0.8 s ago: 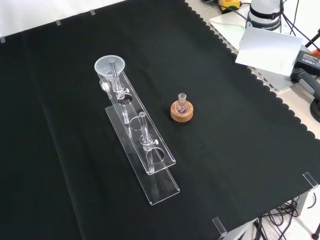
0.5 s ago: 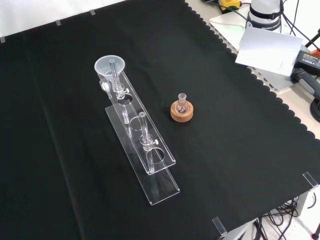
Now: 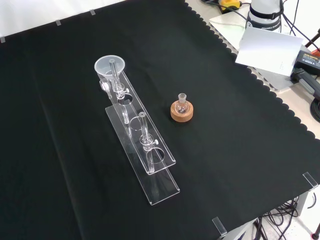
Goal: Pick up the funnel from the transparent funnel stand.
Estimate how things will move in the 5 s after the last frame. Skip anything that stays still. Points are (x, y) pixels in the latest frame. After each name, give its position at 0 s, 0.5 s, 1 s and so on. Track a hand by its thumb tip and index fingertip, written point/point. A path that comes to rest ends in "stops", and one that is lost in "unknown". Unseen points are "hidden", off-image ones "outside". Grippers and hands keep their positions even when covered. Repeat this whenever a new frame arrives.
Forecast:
five-fingered robot hand: outside outside outside outside (132, 19)/(90, 9) (130, 43)/(82, 35) (133, 56)/(82, 53) (134, 63)/(82, 64) (133, 66)/(82, 67) (132, 68)/(82, 69) (132, 70)/(83, 72)

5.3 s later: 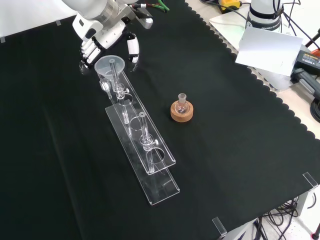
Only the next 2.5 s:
translucent plastic funnel: (110, 71) (110, 71) (110, 71) (109, 61) (113, 48) (122, 34)
five-fingered robot hand: (132, 71)/(84, 73) (131, 71)/(86, 74) (129, 73)/(87, 74) (127, 65)/(87, 62) (132, 53)/(92, 47) (140, 40)/(99, 32)

